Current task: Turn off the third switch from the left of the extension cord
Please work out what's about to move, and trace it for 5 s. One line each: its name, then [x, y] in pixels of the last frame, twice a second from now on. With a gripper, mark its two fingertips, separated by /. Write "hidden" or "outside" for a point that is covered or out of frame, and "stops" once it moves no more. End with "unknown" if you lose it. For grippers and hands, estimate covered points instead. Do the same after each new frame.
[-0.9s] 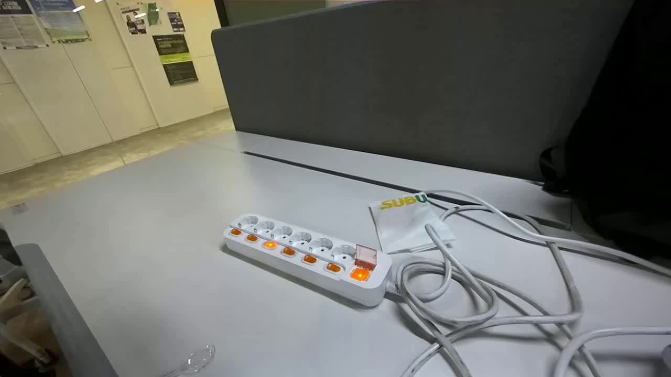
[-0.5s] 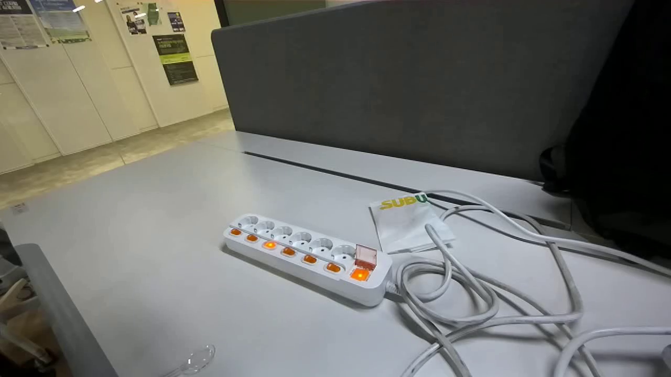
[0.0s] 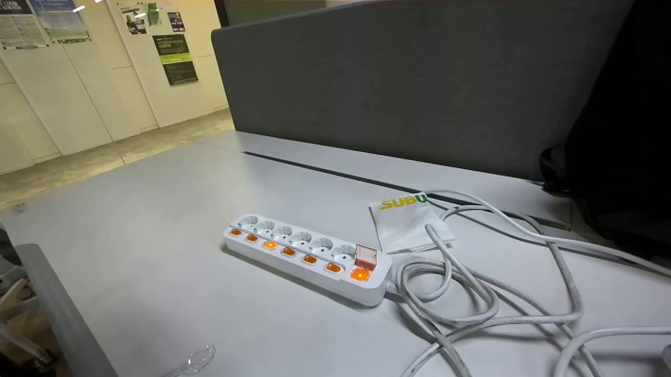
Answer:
black two-finger robot gripper: outside outside [230, 125]/[297, 129] [245, 160]/[290, 166] [265, 192]/[281, 194] [271, 213]/[276, 213] [270, 216]/[276, 217] [271, 234]/[277, 234] [269, 240]/[274, 240] [267, 245]/[272, 245] [267, 245]/[272, 245]

